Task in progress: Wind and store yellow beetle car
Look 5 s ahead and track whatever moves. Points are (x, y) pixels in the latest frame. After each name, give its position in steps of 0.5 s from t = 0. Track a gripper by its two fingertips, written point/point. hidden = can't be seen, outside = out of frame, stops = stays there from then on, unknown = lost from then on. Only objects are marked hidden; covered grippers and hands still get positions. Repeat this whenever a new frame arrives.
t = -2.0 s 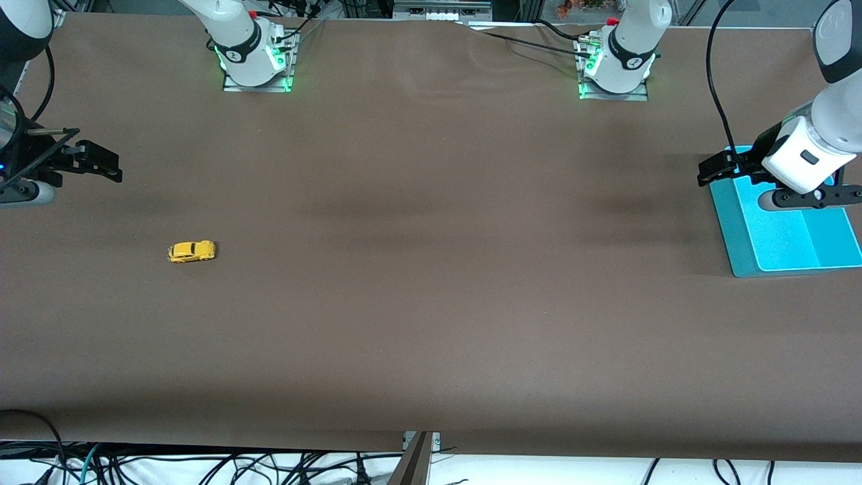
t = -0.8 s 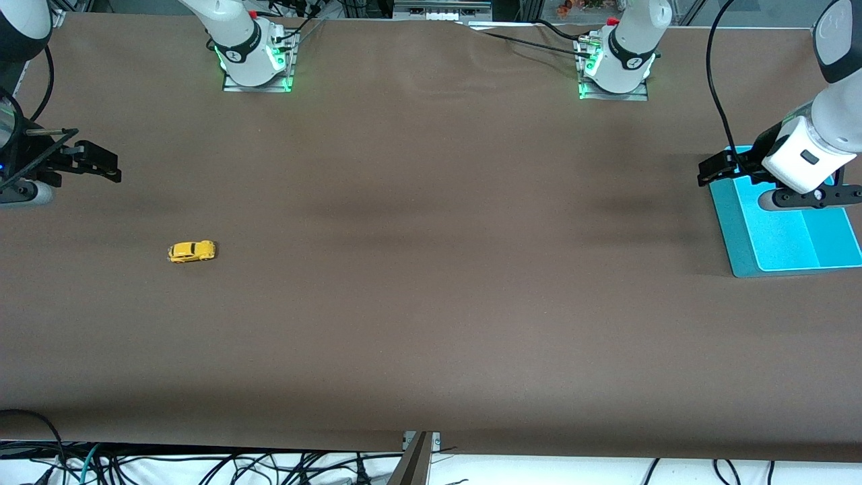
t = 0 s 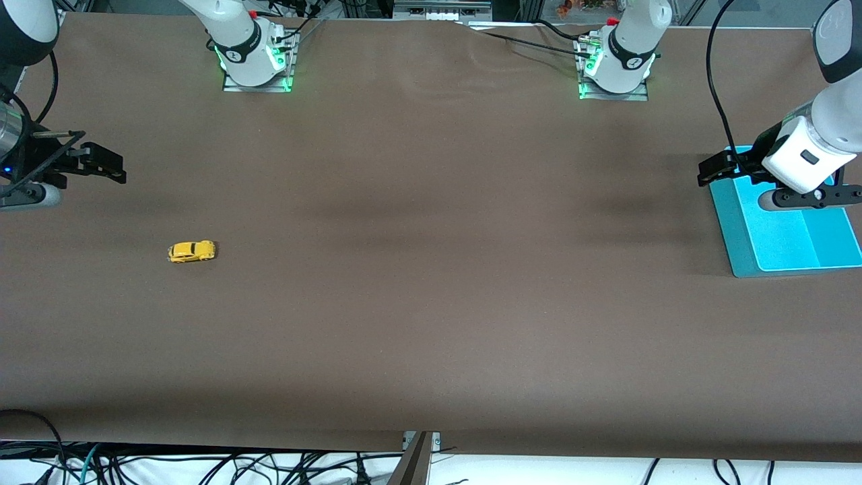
yellow beetle toy car: (191, 251) (191, 251) (191, 251) (191, 251) (191, 251) (191, 251) (191, 251) (191, 251) (198, 251) (207, 251) (213, 252)
robot's right gripper: (62, 181)/(117, 176) (102, 185)/(154, 177) (112, 214)/(156, 191) (139, 253)/(166, 219) (169, 271)/(181, 234) (171, 268)/(178, 233) (177, 264)/(182, 230) (175, 263)/(179, 230) (179, 257)/(180, 241) (196, 260)/(198, 245) (203, 261)/(204, 245)

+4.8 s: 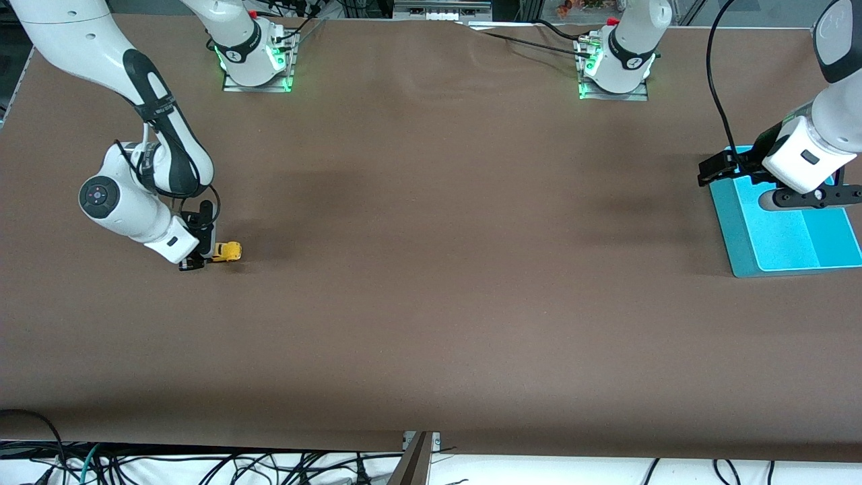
yellow beetle toy car: (218, 252) (202, 252) (164, 253) (151, 255) (259, 259) (370, 263) (489, 268) (630, 272) (694, 274) (701, 274) (708, 275)
robot's left gripper: (702, 181)/(750, 178) (702, 181)/(750, 178) (702, 181)/(751, 178) (702, 181)/(751, 178) (702, 181)/(751, 178) (702, 181)/(751, 178) (704, 181)/(752, 178) (703, 191)/(749, 187) (693, 212)/(736, 211) (704, 226)/(745, 244) (703, 236)/(731, 266)
robot's right gripper: (204, 261)/(205, 245) (186, 261)/(188, 245) (148, 262)/(150, 247) (135, 262)/(138, 247) (144, 270)/(148, 242) (142, 274)/(147, 242) (133, 286)/(139, 253) (106, 288)/(120, 251) (93, 276)/(117, 240) (85, 253)/(119, 223) (80, 220)/(125, 203)

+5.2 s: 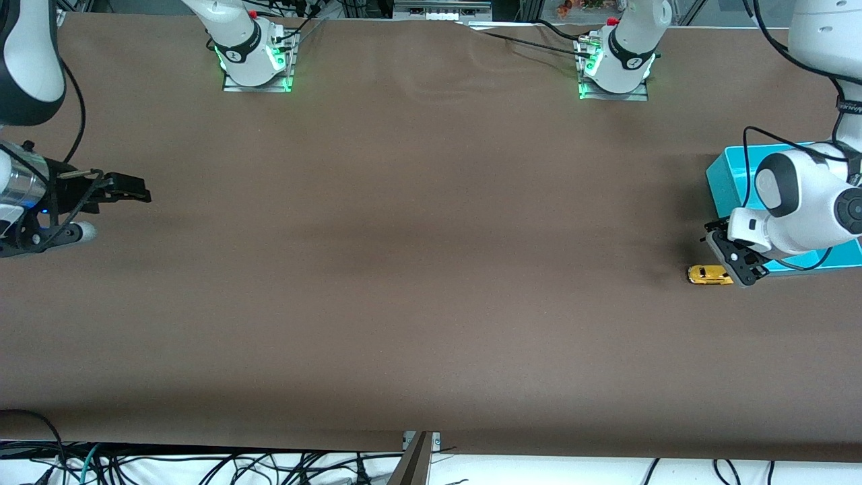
yellow beetle toy car: (711, 275) (711, 275) (709, 272) (732, 259) (765, 243) (779, 224) (773, 202) (767, 192) (762, 188) stops
robot's left gripper: (705, 242)/(726, 274) (703, 249)/(716, 282) (703, 254)/(714, 283) (713, 269)/(719, 285) (740, 249)/(748, 267) (804, 206)/(812, 223) (779, 188)/(786, 204) (751, 190)/(756, 205) (751, 185)/(757, 201) (744, 179)/(749, 197) (778, 180)/(792, 213)
robot's right gripper: (94, 205)/(143, 195) (120, 196)/(170, 188) (60, 202)/(118, 199) (31, 190)/(88, 191) (45, 177)/(100, 179) (47, 176)/(101, 178) (46, 176)/(100, 178) (45, 176)/(100, 178) (45, 176)/(99, 179) (45, 181)/(100, 183) (50, 182)/(104, 184)

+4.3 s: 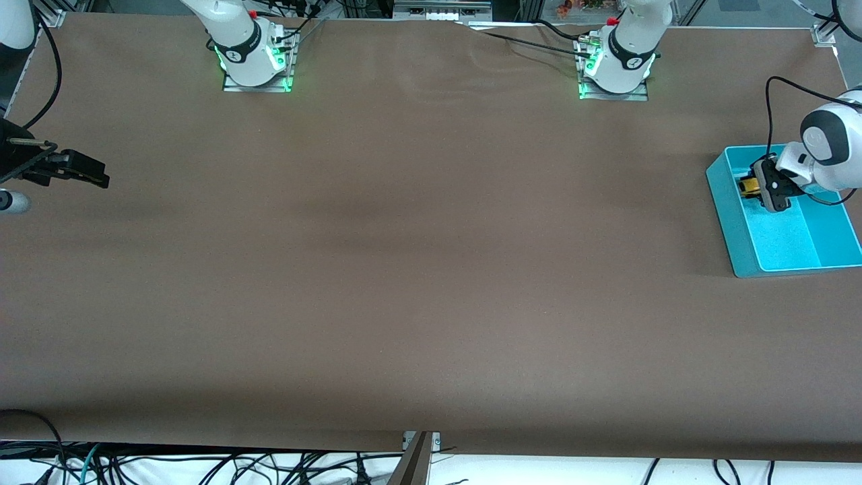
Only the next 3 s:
robot's left gripper: (745, 180)/(750, 197) (759, 178)/(770, 209) (804, 182)/(827, 216) (782, 188)/(825, 211) (729, 193)/(778, 197) (725, 192)/(774, 192) (711, 191)/(761, 187)

